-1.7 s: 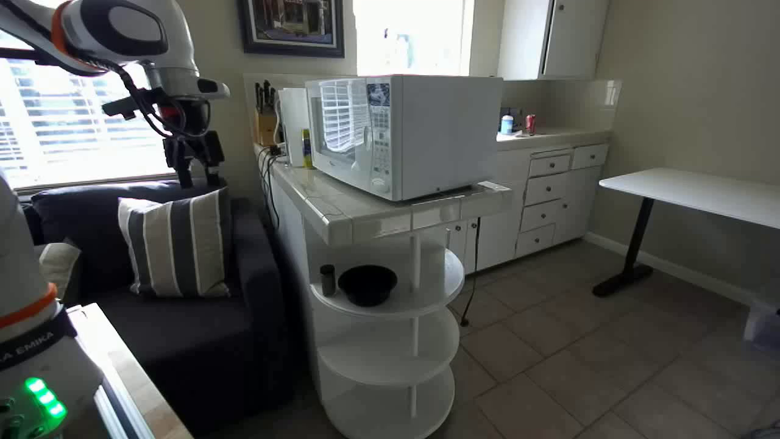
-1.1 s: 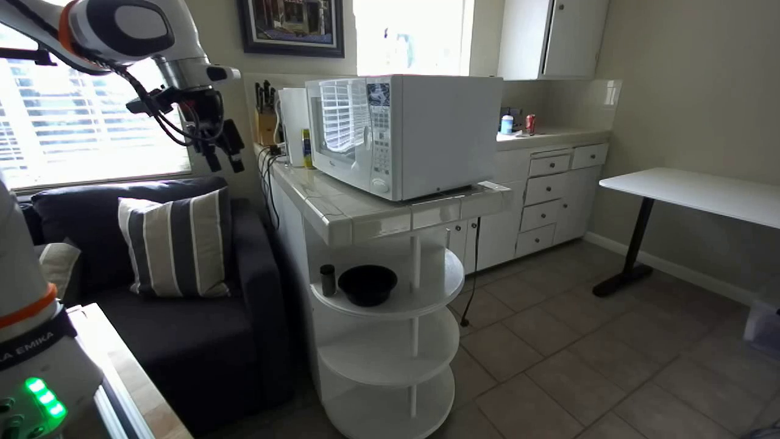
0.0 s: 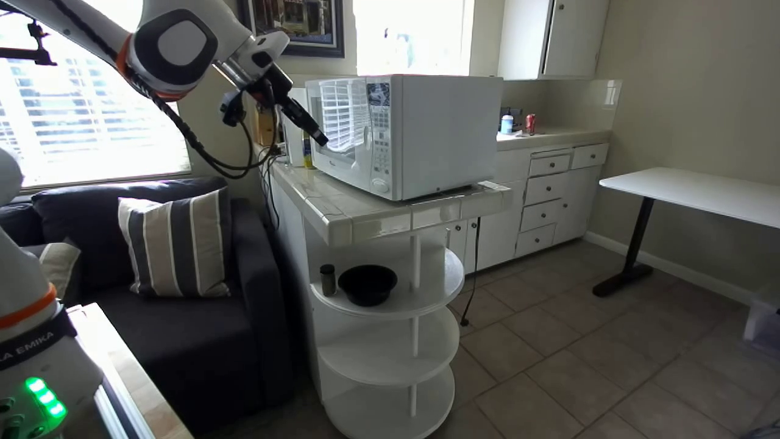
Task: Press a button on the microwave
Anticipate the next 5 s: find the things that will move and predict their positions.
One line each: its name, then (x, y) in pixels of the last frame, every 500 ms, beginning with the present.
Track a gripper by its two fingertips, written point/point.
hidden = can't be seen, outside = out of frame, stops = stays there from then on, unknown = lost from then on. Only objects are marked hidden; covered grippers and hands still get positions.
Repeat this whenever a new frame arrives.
gripper: (325, 143)/(323, 142) (338, 159)/(338, 159) (345, 153)/(345, 153) (356, 153)/(356, 153) (356, 152)/(356, 152) (361, 154)/(361, 154) (368, 155)/(368, 155) (371, 158)/(371, 158) stops

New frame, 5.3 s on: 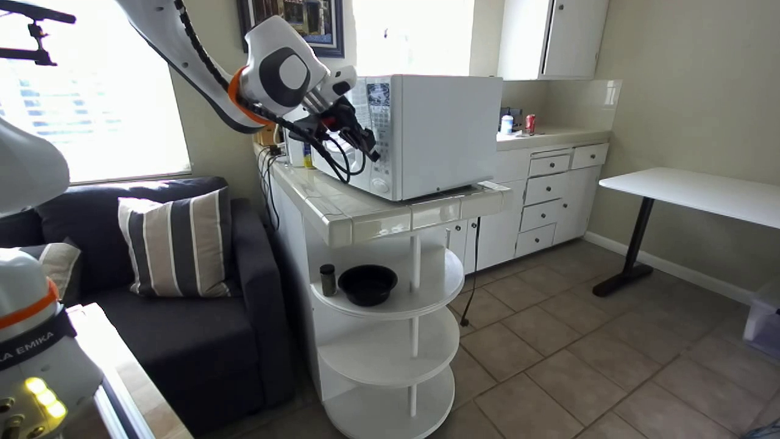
gripper: (376, 160)/(376, 160) (371, 169)/(371, 169) (368, 173)/(367, 173) (363, 177)/(363, 177) (365, 175)/(365, 175) (368, 174)/(367, 174) (371, 173)/(370, 173) stops

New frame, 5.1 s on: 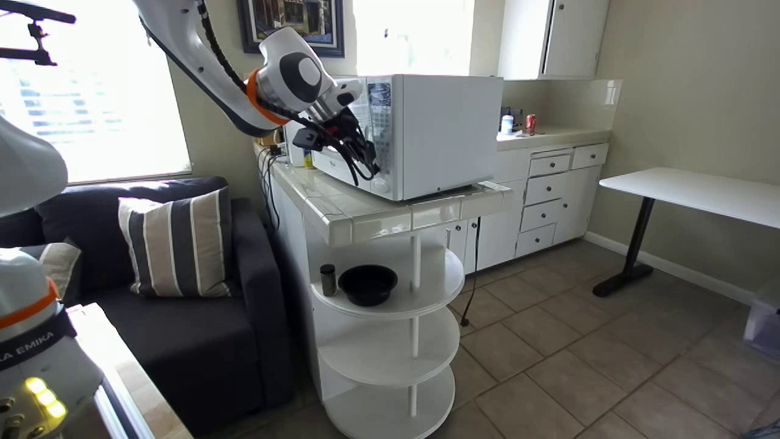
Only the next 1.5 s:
gripper: (377, 173)/(377, 173) (372, 181)/(372, 181) (345, 185)/(345, 185) (339, 161)/(332, 155)

